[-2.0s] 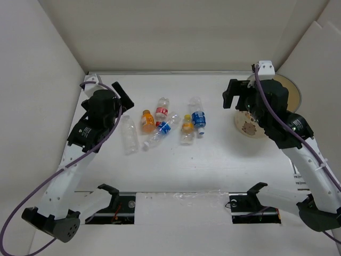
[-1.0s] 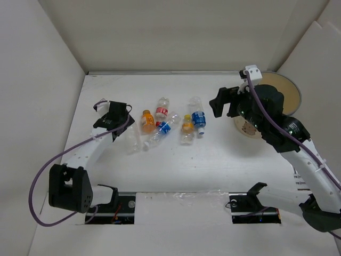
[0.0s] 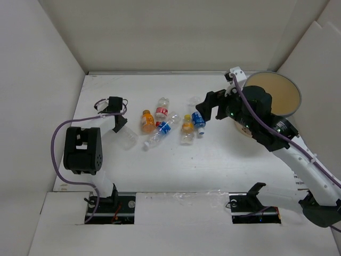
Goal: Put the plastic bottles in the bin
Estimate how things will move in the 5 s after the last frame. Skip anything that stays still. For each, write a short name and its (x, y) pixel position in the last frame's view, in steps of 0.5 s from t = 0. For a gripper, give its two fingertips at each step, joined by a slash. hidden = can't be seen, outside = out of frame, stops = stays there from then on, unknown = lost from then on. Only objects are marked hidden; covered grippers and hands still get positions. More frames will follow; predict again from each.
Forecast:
clear unlabelled bottle: (123, 133) (135, 107) (149, 97) (162, 89) (224, 59) (273, 72) hidden hidden hidden hidden hidden
orange bottle: (148, 122) (148, 122) (148, 122) (148, 122) (148, 122) (148, 122) (148, 122) (148, 122) (146, 119) (144, 109) (165, 112)
robot's left gripper: (119, 128)/(122, 125) (132, 103)/(137, 98) (153, 89)/(157, 88) (154, 86)/(159, 87) (129, 72)/(142, 64) (132, 94)/(146, 83) (138, 103)/(154, 94) (138, 121)/(153, 113) (141, 125)/(150, 120) (142, 112)/(149, 108) (170, 109)/(174, 113)
robot's right gripper: (196, 105)/(215, 98) (165, 112)/(178, 103) (146, 108)/(152, 102) (142, 106)/(143, 105) (203, 67)/(208, 67) (270, 72)/(281, 82) (270, 73)/(287, 86) (233, 80)/(253, 85) (220, 86)/(240, 89) (192, 95)/(207, 91) (176, 100)/(180, 90)

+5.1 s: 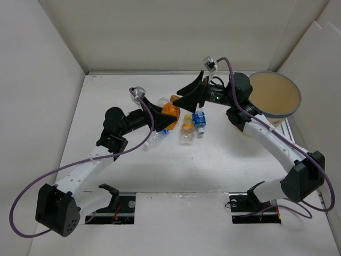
orange bottle: (170, 113) (170, 114) (194, 104) (258, 82) (273, 113) hidden hidden hidden hidden hidden hidden
clear bottle with narrow blue label: (163, 130) (163, 130) (163, 130) (163, 130) (163, 130) (163, 130) (161, 128) (165, 126) (185, 106) (198, 88) (224, 82)
red-label bottle: (162, 111) (162, 111) (162, 111) (162, 111) (162, 111) (162, 111) (159, 108) (155, 106) (155, 106) hidden hidden
robot's left gripper: (172, 111)/(176, 116) (172, 112)/(175, 118) (164, 105)/(175, 113) (144, 106)/(161, 100) (142, 119)/(159, 112) (149, 130)/(166, 125) (148, 136)/(164, 133) (156, 138)/(163, 137) (178, 117)/(186, 118) (189, 105)/(196, 107) (178, 99)/(198, 101)
robot's right gripper: (173, 101)/(177, 92) (168, 104)/(169, 100) (184, 86)/(188, 84) (266, 72)/(272, 75) (280, 79)/(294, 92) (244, 76)/(262, 81) (237, 79)/(256, 81) (233, 80)/(252, 81) (206, 88)/(219, 86) (185, 90)/(195, 88) (216, 72)/(223, 73)

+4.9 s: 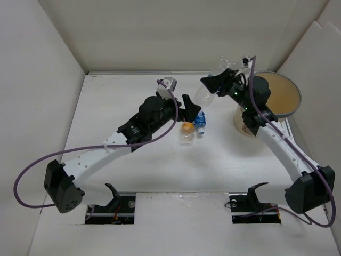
clear bottle with narrow blue label: (212, 84) (269, 77) (273, 89) hidden hidden hidden hidden hidden hidden hidden hidden
red-label bottle: hidden (155, 106) (155, 107) (155, 107) (155, 107) (155, 109) (157, 109) (160, 93) (170, 90) (188, 82) (219, 70)
robot's left gripper: (181, 102)/(200, 106) (156, 98)/(175, 95) (152, 95)/(171, 92) (150, 95)/(167, 99) (152, 93)/(168, 97) (155, 100)/(170, 104) (159, 103)/(168, 105) (162, 77)/(172, 77) (177, 70)/(183, 71) (181, 71)/(186, 73) (174, 68)/(185, 70)
robot's right gripper: (202, 78)/(208, 78) (268, 67)/(276, 72) (277, 70)/(293, 82) (258, 69)/(275, 75) (240, 75)/(256, 77) (235, 76)/(252, 77) (230, 78)/(246, 79) (203, 87)/(215, 83) (170, 101)/(174, 91) (163, 95)/(166, 86) (173, 85)/(177, 80)

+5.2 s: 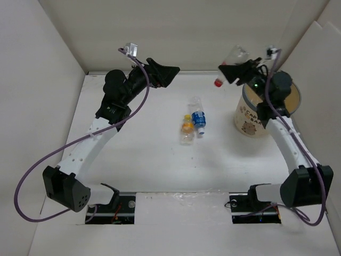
red-label bottle: (232, 65) (266, 81) (259, 103) (256, 104) (256, 105) (256, 105) (256, 105) hidden hidden hidden (256, 105)
clear bottle with wide blue label: (198, 115) (198, 115) (198, 115) (198, 115) (198, 115) (200, 114) (206, 107) (211, 90) (209, 83) (233, 81) (279, 74)
robot's left gripper: (165, 66)/(179, 67) (167, 84)/(182, 82) (172, 94)/(188, 90) (184, 97)/(200, 94) (186, 103)/(202, 99) (194, 106)/(202, 103) (206, 102)/(212, 100) (215, 64)/(219, 63) (217, 68)/(220, 69) (203, 65)/(214, 66) (174, 93)/(191, 90)
robot's right gripper: (219, 66)/(226, 64) (276, 69)/(289, 81) (283, 70)/(298, 84) (265, 75)/(282, 86) (262, 77)/(279, 87) (260, 79)/(277, 87) (254, 80)/(271, 86) (221, 87)/(235, 87) (195, 94)/(206, 90) (214, 80)/(221, 79) (271, 68)/(283, 74)

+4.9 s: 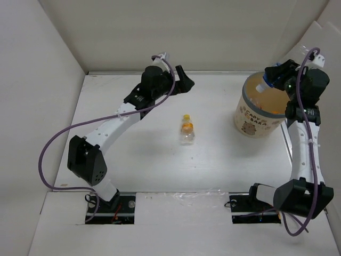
clear bottle with wide blue label: (282, 70) (269, 90) (265, 106) (265, 106) hidden (265, 106) stops
yellow-capped bottle with orange label: (187, 130) (187, 130) (187, 130) (188, 130) (187, 120) (191, 94) (196, 88) (232, 76) (270, 78) (263, 94) (264, 96)
robot's left gripper: (177, 85)/(194, 82) (176, 111)/(193, 109) (173, 124)/(190, 122) (187, 125)/(192, 124) (185, 116)/(191, 115) (190, 81)/(196, 81) (192, 80)/(199, 80) (180, 77)/(197, 74) (171, 76)/(190, 73) (159, 80)/(180, 76) (134, 91)/(158, 87)
robot's right gripper: (267, 68)/(275, 72) (279, 70)/(296, 82) (261, 69)/(280, 78) (238, 82)/(256, 87) (216, 101)/(230, 99) (193, 110)/(202, 102) (180, 104)/(187, 100) (217, 82)/(227, 82) (258, 77)/(273, 84) (248, 74)/(267, 80) (245, 96)/(267, 96)

